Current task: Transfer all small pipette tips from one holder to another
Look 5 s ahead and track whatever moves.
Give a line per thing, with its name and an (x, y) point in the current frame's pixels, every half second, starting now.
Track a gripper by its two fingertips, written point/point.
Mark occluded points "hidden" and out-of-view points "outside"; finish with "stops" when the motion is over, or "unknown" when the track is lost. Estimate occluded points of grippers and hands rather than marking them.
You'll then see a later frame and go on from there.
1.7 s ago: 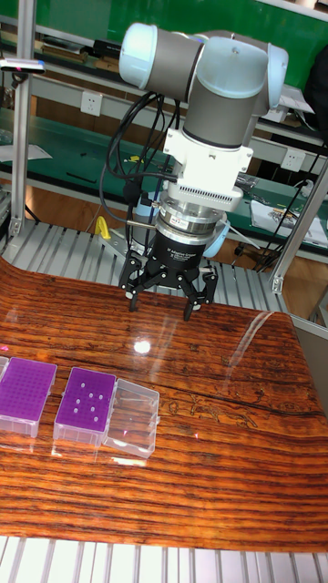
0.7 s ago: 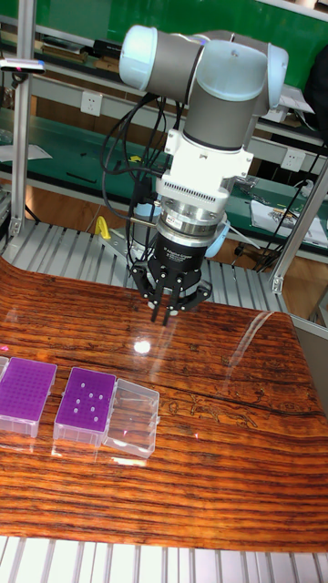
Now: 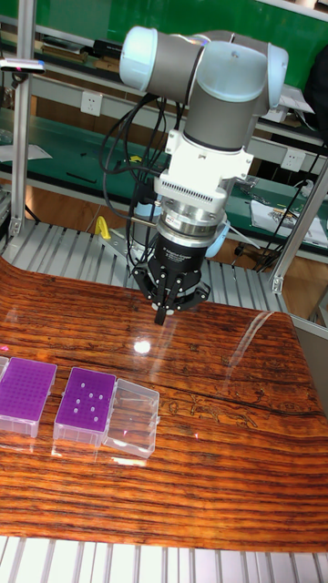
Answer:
black two-finger gripper: (157, 324)/(161, 325) (156, 325)/(160, 326) (154, 326)/(159, 327) (148, 323)/(156, 325) (138, 319)/(157, 322) (126, 319)/(159, 323) (123, 324)/(159, 329) (127, 330)/(163, 334) (130, 329)/(163, 333) (133, 329)/(163, 332) (136, 328)/(164, 331)

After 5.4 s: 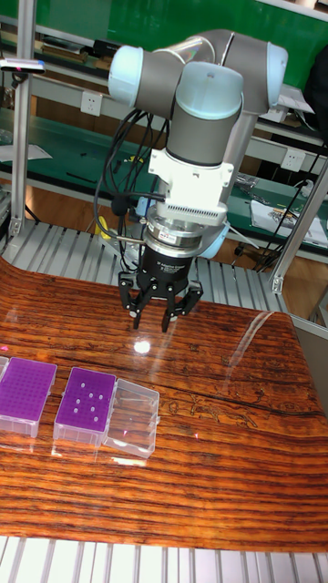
black two-finger gripper: (136, 328)/(165, 331) (134, 329)/(162, 333) (132, 329)/(159, 334) (117, 333)/(146, 336) (99, 338)/(129, 339) (74, 347)/(104, 347) (68, 352)/(93, 353) (66, 355)/(77, 356) (67, 356)/(71, 357) (68, 358)/(72, 358) (74, 359)/(78, 359)

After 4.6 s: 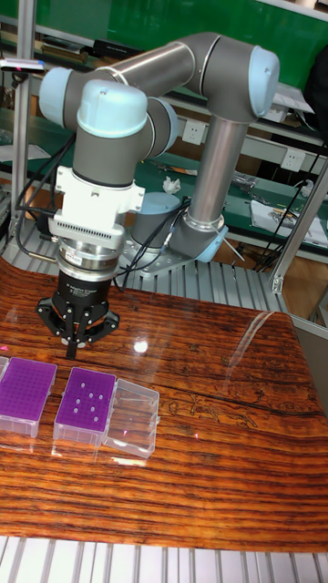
black two-finger gripper: (69, 358)/(73, 359) (75, 359)/(79, 359) (75, 362)/(85, 363) (71, 366)/(89, 368) (67, 371)/(94, 373) (67, 379)/(94, 381) (69, 381)/(93, 384) (71, 384)/(92, 386) (72, 385)/(91, 387) (72, 386)/(89, 388) (72, 386)/(87, 388)

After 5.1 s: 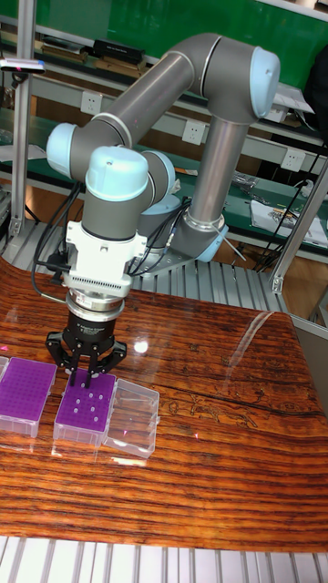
black two-finger gripper: (72, 386)/(87, 388) (73, 385)/(87, 388) (74, 386)/(87, 388) (76, 386)/(87, 388) (77, 387)/(87, 388) (78, 388)/(87, 389) (79, 388)/(87, 389) (79, 388)/(87, 389) (79, 388)/(86, 389) (78, 387)/(84, 388) (77, 386)/(83, 387)

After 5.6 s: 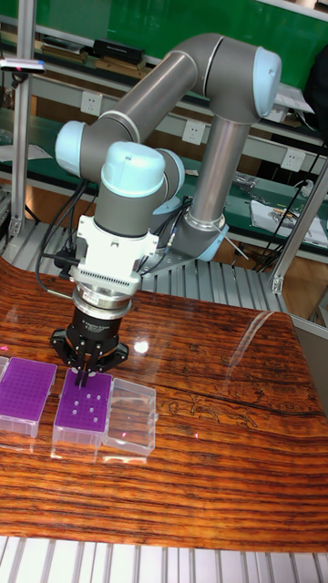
small clear pipette tip: (80, 387) (80, 384) (77, 380) (67, 376) (57, 372) (43, 372) (30, 372) (26, 375) (25, 379) (24, 382) (23, 382)
black two-finger gripper: (77, 385)/(84, 386) (77, 382)/(83, 383) (74, 378)/(81, 380) (64, 374)/(71, 375) (54, 369)/(60, 370) (40, 370)/(47, 370) (27, 370)/(33, 370) (23, 373)/(30, 373) (22, 377)/(29, 377) (20, 380)/(28, 380) (20, 380)/(27, 380)

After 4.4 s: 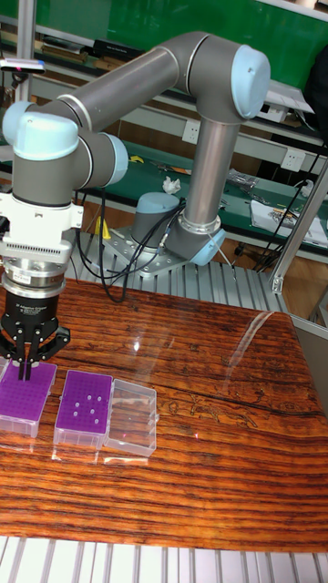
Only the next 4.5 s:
black two-finger gripper: (20, 380)/(28, 380) (20, 380)/(27, 380) (21, 380)/(27, 380) (23, 377)/(30, 378) (25, 376)/(32, 376) (25, 376)/(34, 376) (24, 376)/(35, 377) (29, 377)/(41, 378) (40, 380)/(53, 381) (52, 382)/(64, 383)

